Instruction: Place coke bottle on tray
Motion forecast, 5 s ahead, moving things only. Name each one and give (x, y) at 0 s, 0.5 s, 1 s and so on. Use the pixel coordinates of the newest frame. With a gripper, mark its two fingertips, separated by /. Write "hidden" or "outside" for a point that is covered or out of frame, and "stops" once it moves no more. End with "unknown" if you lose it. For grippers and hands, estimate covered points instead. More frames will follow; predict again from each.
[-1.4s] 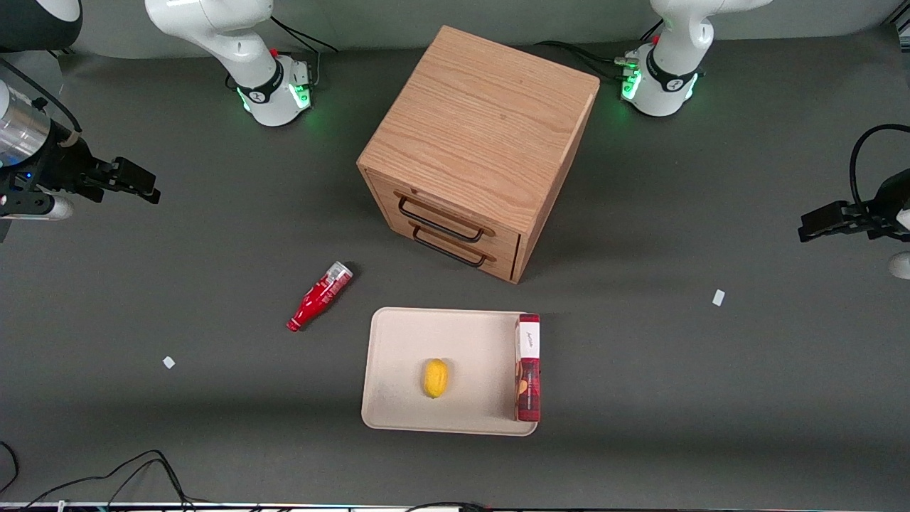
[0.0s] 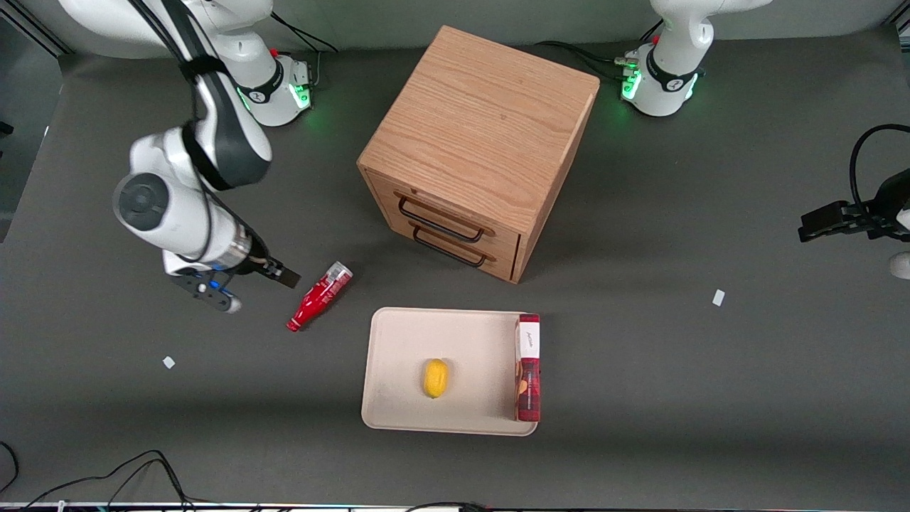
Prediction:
red coke bottle: (321, 296) (321, 296) (321, 296) (321, 297) (316, 297) (284, 297) (275, 312) (320, 347) (366, 375) (378, 376) (389, 377)
gripper: (260, 261)/(294, 280) (293, 277)/(321, 299) (307, 285)/(333, 305) (317, 289)/(334, 303) (316, 293)/(332, 305) (279, 291)/(300, 300) (251, 303)/(280, 306) (327, 358)/(354, 356) (358, 374)/(382, 371) (372, 375)/(394, 372) (373, 380)/(405, 376)

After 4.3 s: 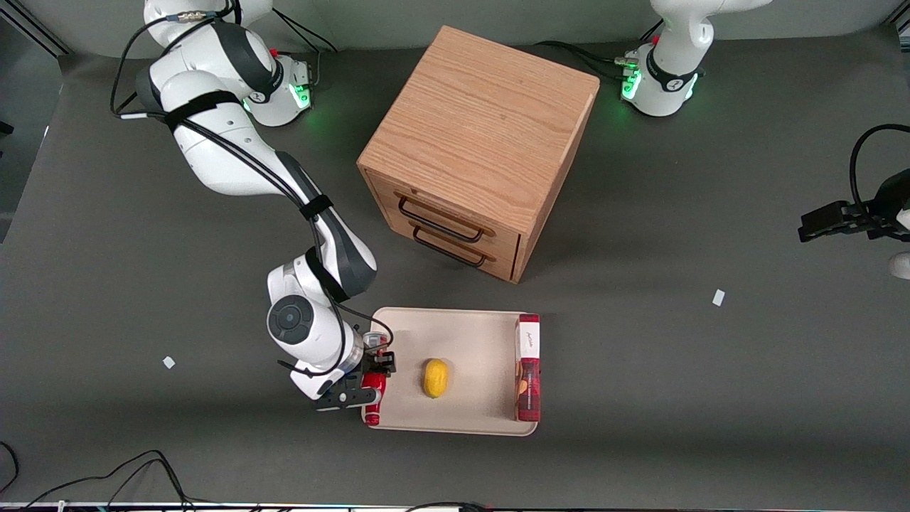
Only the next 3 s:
red coke bottle: (374, 375) (385, 376) (393, 377) stops
gripper: (367, 376)/(389, 373) (376, 377)/(401, 374) (373, 382)/(406, 377) (370, 382)/(408, 377) (352, 384)/(391, 379) (272, 324)/(313, 325) (177, 239)/(220, 239)

